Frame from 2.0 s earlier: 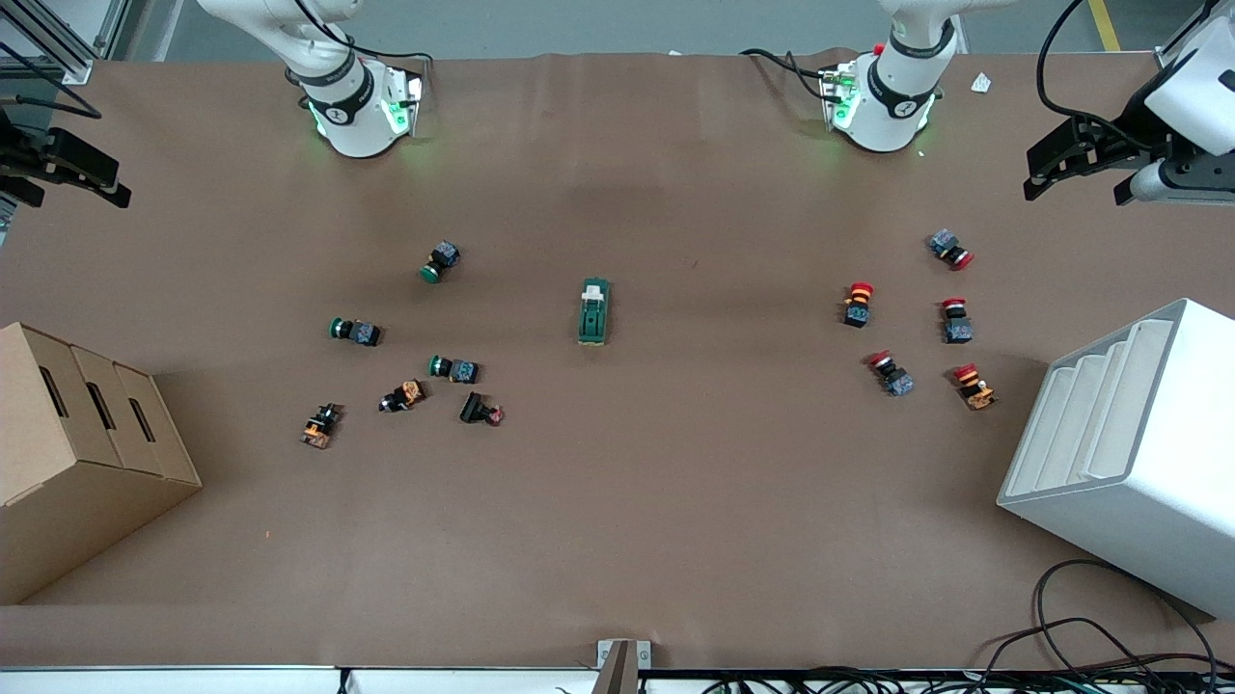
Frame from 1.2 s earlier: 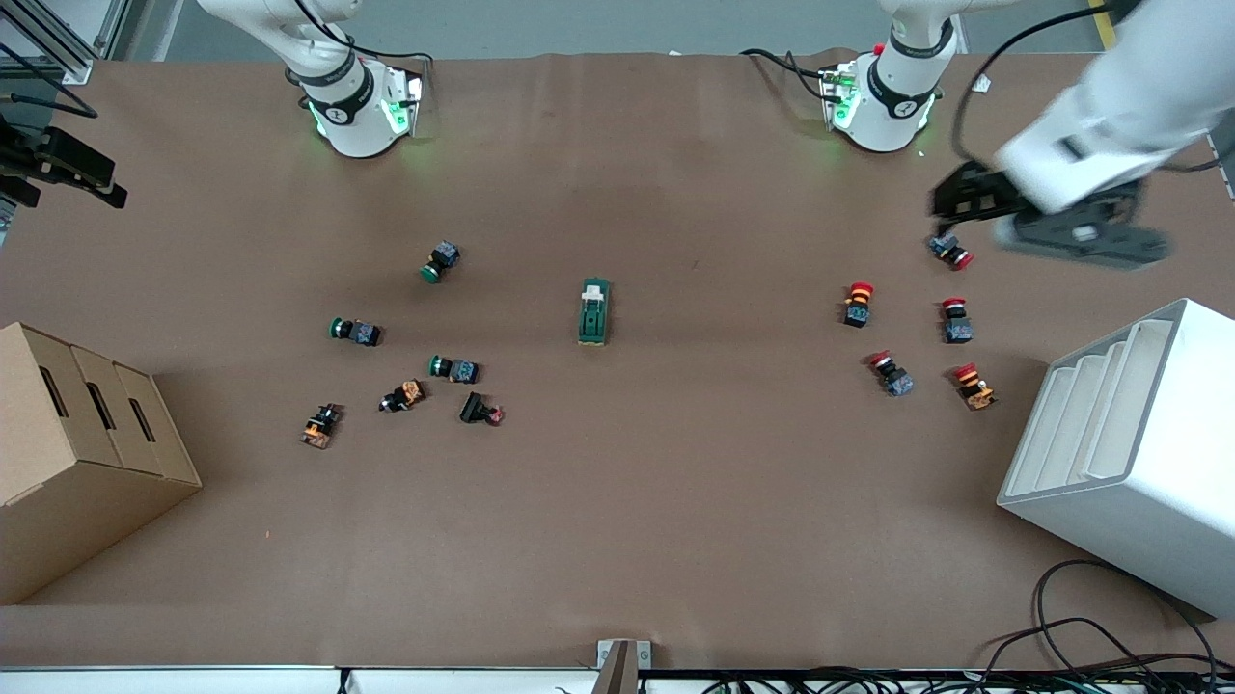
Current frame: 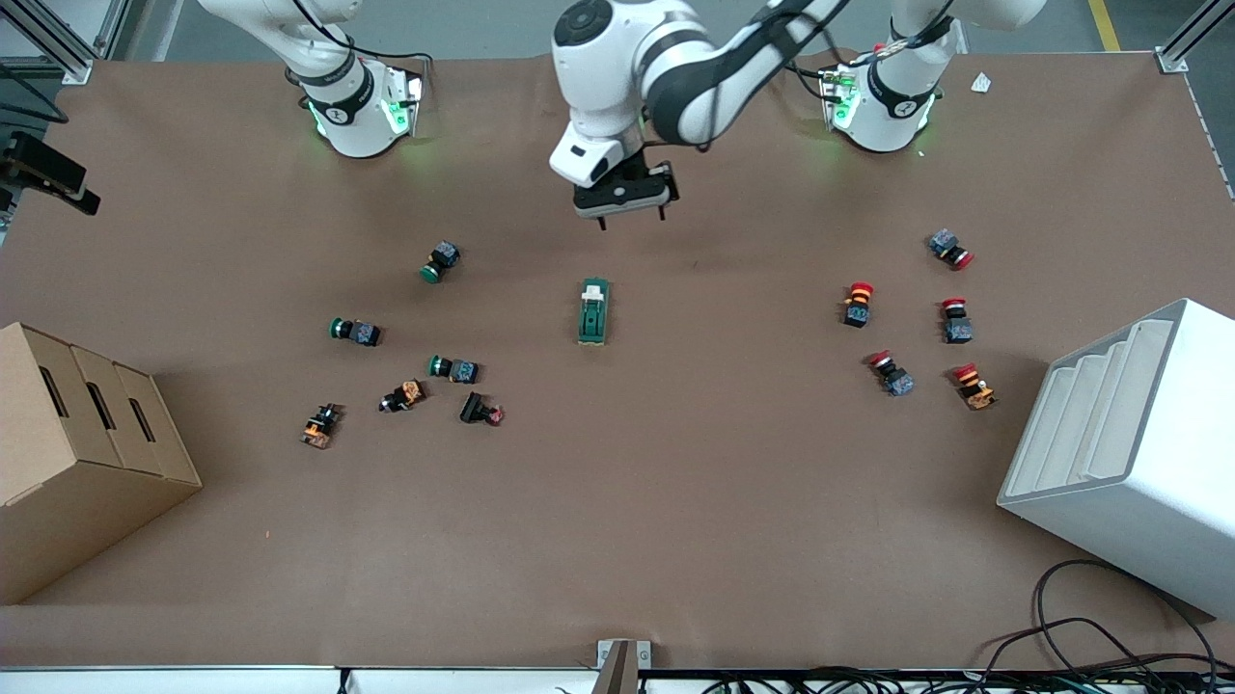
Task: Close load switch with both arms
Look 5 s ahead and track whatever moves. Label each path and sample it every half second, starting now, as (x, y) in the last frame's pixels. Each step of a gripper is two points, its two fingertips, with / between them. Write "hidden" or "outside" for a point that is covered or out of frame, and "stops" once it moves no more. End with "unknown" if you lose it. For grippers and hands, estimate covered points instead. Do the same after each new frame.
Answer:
robot's left gripper: (605, 227)/(659, 217) (580, 236)/(626, 224) (573, 253)/(619, 246) (574, 264)/(621, 260) (574, 261)/(620, 262) (579, 279)/(625, 282) stops
robot's right gripper: (11, 204)/(93, 208) (25, 240)/(105, 245) (118, 279)/(182, 291) (279, 308)/(329, 335) (442, 309)/(481, 341) (536, 296)/(570, 325) (571, 283)/(605, 309) (583, 285)/(615, 310) (591, 285)/(621, 312) (592, 291)/(621, 319) (594, 308)/(622, 337)

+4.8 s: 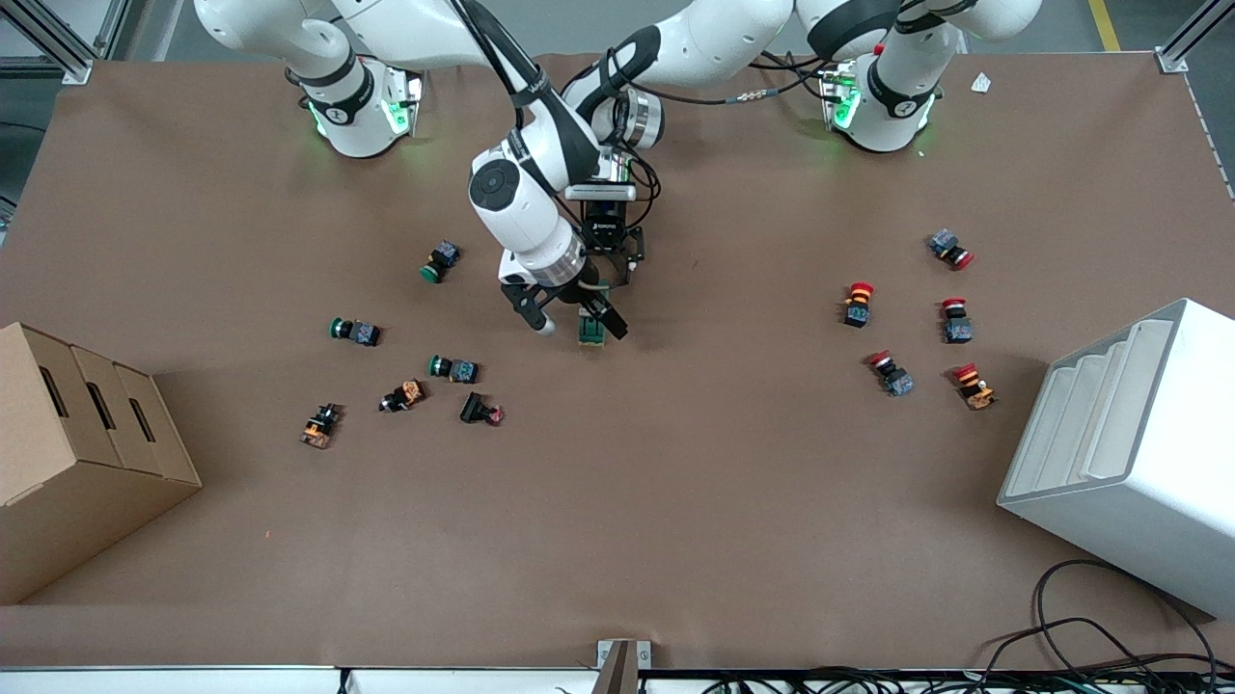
robot's left gripper: (580, 284)/(626, 286) (580, 284)/(626, 286) (579, 285)/(626, 286) (580, 285)/(626, 287) (580, 286)/(626, 288) (580, 287)/(626, 289) (578, 288)/(625, 289) (577, 287)/(624, 287) (568, 272)/(616, 266) (558, 259)/(606, 248) (556, 271)/(607, 255)
robot's right gripper: (593, 305)/(621, 334) (595, 318)/(623, 348) (587, 331)/(614, 362) (590, 338)/(617, 368) (536, 357)/(569, 388) (395, 365)/(439, 388) (231, 349)/(287, 365) (123, 331)/(189, 341) (93, 306)/(165, 314) (81, 293)/(155, 299) (82, 288)/(157, 294)

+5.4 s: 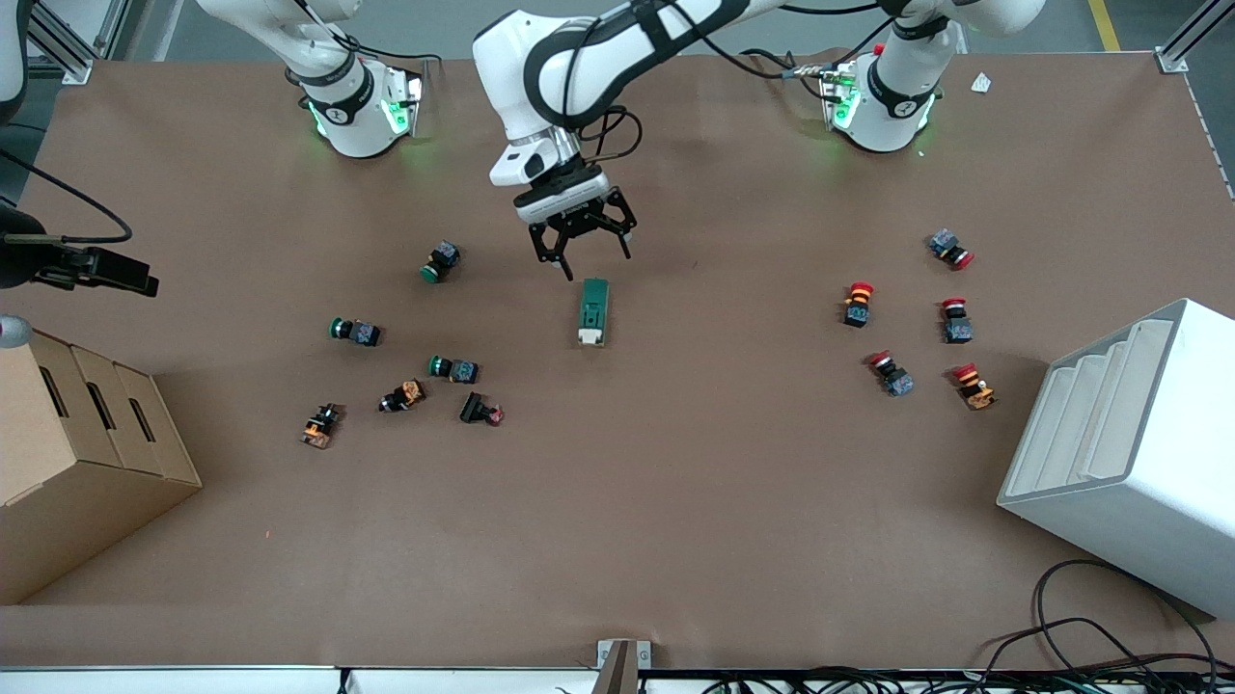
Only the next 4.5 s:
robot's left gripper: (573, 280)/(626, 259) (622, 305)/(680, 280) (668, 327)/(732, 303) (772, 294)/(853, 282) (876, 259)/(960, 253) (991, 245)/(1078, 239) (1066, 233)/(1155, 233) (1046, 213)/(1135, 218) (1042, 206)/(1130, 208) (1033, 215)/(1120, 217)
robot's right gripper: (76, 282)/(152, 288) (70, 284)/(146, 291) (69, 286)/(146, 293) (52, 286)/(132, 292) (59, 267)/(139, 273) (44, 237)/(126, 243) (33, 219)/(115, 226) (36, 207)/(118, 214) stops

